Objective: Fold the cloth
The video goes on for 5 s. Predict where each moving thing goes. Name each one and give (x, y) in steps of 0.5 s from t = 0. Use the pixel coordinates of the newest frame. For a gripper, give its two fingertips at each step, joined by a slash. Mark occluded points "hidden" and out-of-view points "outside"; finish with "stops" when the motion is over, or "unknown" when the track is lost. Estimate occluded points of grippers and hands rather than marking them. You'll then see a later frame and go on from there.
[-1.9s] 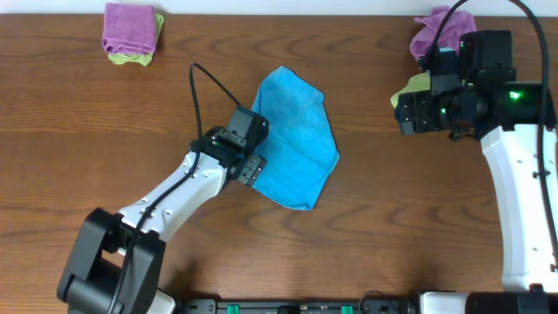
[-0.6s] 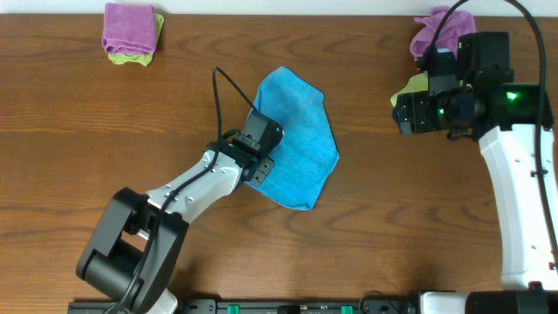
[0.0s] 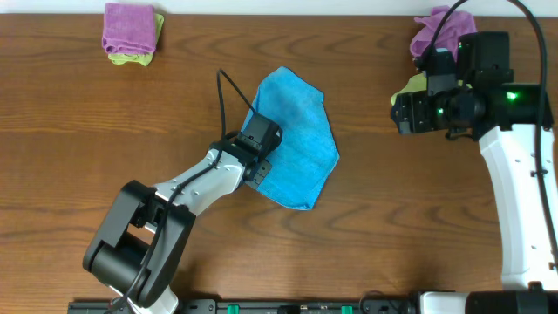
blue cloth: (291, 141) (284, 142) (278, 144) (277, 145) (277, 145) (279, 143) (282, 141) (292, 109) (288, 92) (277, 82) (272, 114)
robot's left gripper: (247, 163)/(248, 164) (219, 155)/(219, 156) (215, 167)/(215, 167) (219, 168)/(219, 168) (220, 166)/(220, 166) (220, 166)/(221, 166) (222, 157)/(223, 157) (220, 97)/(220, 97) (208, 74)/(208, 74) (195, 50)/(195, 50) (196, 123)/(197, 123)
robot's right gripper: (391, 112)/(424, 108) (348, 162)/(374, 157) (304, 203)/(323, 197) (301, 221)/(321, 219) (300, 219)/(319, 219) (312, 210)/(312, 210) (315, 200)/(315, 200) (351, 122)/(351, 122) (347, 78)/(347, 78) (345, 41)/(345, 41) (338, 116)/(338, 116)

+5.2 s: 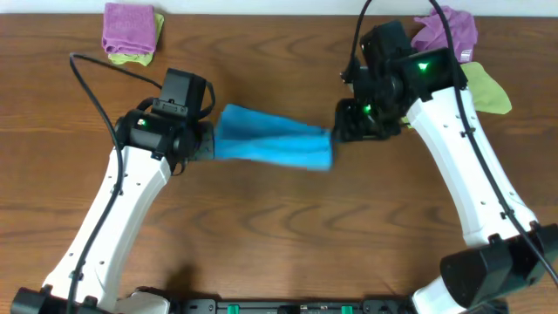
blue cloth: (270, 140) (251, 158) (251, 158) (251, 158) (251, 158) (252, 158) (252, 158) (253, 157) (255, 153) (258, 147) (261, 142)
robot's left gripper: (191, 144)/(196, 144) (185, 150)/(209, 149) (220, 125)/(221, 125) (228, 121)/(228, 121) (229, 122)/(229, 122) (230, 130)/(231, 130) (231, 125)/(232, 125) (233, 113)/(233, 114) (234, 113)/(234, 113) (228, 110)/(229, 110) (226, 107)/(227, 107)
robot's right gripper: (331, 137)/(356, 136) (326, 125)/(359, 119) (320, 145)/(320, 145) (313, 157)/(313, 157) (312, 156)/(312, 156) (320, 154)/(320, 154) (323, 152)/(323, 152) (322, 152)/(322, 152) (318, 142)/(318, 142) (325, 118)/(325, 118) (333, 112)/(340, 110)

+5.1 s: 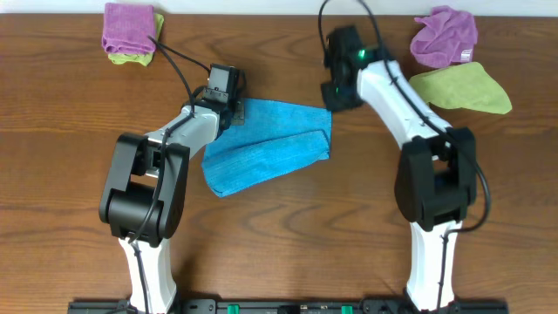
blue cloth: (262, 141) (262, 141) (262, 141) (262, 141) (262, 141) (262, 141) (265, 148) (276, 155) stops
robot's right gripper: (338, 99)/(343, 98) (327, 113)/(334, 112) (346, 129)/(357, 125) (324, 173)/(336, 171) (317, 163)/(329, 162) (320, 151)/(325, 151) (331, 168)/(331, 168) (336, 207)/(346, 207) (322, 142)/(322, 142) (323, 124)/(323, 124) (324, 117)/(324, 117)

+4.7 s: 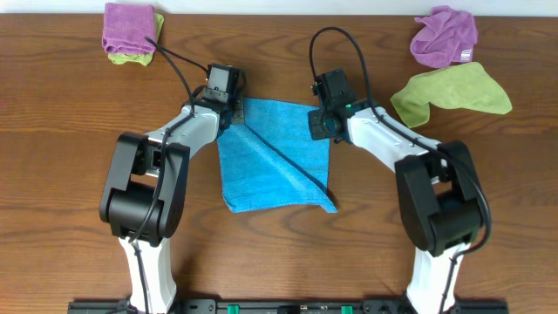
blue cloth: (275, 155) (278, 152) (281, 150) stops
robot's left gripper: (225, 107)/(226, 107) (225, 108)/(225, 108) (226, 105)/(227, 105) (227, 104)/(227, 104) (227, 104)/(227, 104) (225, 102)/(230, 102) (224, 76)/(235, 76) (218, 115)/(218, 115) (222, 203)/(228, 202) (205, 209)/(215, 203) (218, 204)/(229, 197)
robot's right gripper: (322, 124)/(322, 124) (331, 108)/(331, 108) (331, 98)/(331, 98) (323, 94)/(323, 94) (324, 106)/(324, 106) (331, 105)/(331, 105) (332, 100)/(344, 99) (352, 139)/(377, 136) (343, 215)/(364, 213) (336, 213)/(354, 217) (331, 206)/(348, 210)

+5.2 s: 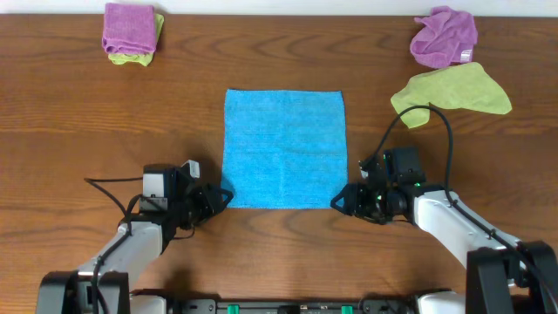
blue cloth: (284, 149) (284, 149) (284, 149) (284, 149) (285, 148) (286, 137) (282, 122) (282, 110) stops
robot's left gripper: (221, 201)/(231, 195) (225, 200)/(234, 193) (225, 199)/(234, 193) (228, 197)/(236, 192) (230, 197)/(230, 197) (234, 165)/(235, 165) (224, 126)/(225, 126) (228, 85)/(229, 85) (233, 109)/(233, 109) (227, 80)/(227, 80) (227, 94)/(228, 94)
robot's right gripper: (333, 204)/(348, 209) (336, 197)/(350, 202) (334, 195)/(345, 200) (332, 201)/(341, 206) (338, 206)/(338, 206) (342, 181)/(342, 181) (337, 138)/(337, 138) (333, 95)/(333, 95) (335, 112)/(335, 112) (334, 93)/(334, 93) (336, 101)/(336, 101)

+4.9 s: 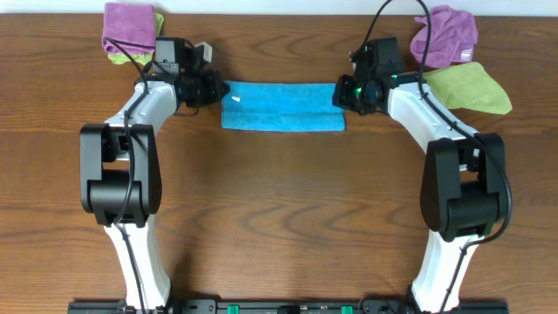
robot's left gripper: (227, 88)/(228, 88) (227, 103)/(228, 103) (216, 106)/(232, 101) (216, 67)/(217, 67) (223, 96)/(224, 96) (231, 101)/(231, 101) (234, 109)/(235, 109) stops
robot's right gripper: (335, 97)/(335, 97) (336, 110)/(336, 110) (324, 109)/(353, 118) (342, 76)/(342, 76) (331, 94)/(331, 94) (331, 92)/(331, 92) (325, 102)/(345, 103) (333, 101)/(356, 112) (333, 99)/(348, 111) (320, 101)/(334, 111) (329, 112)/(329, 112)

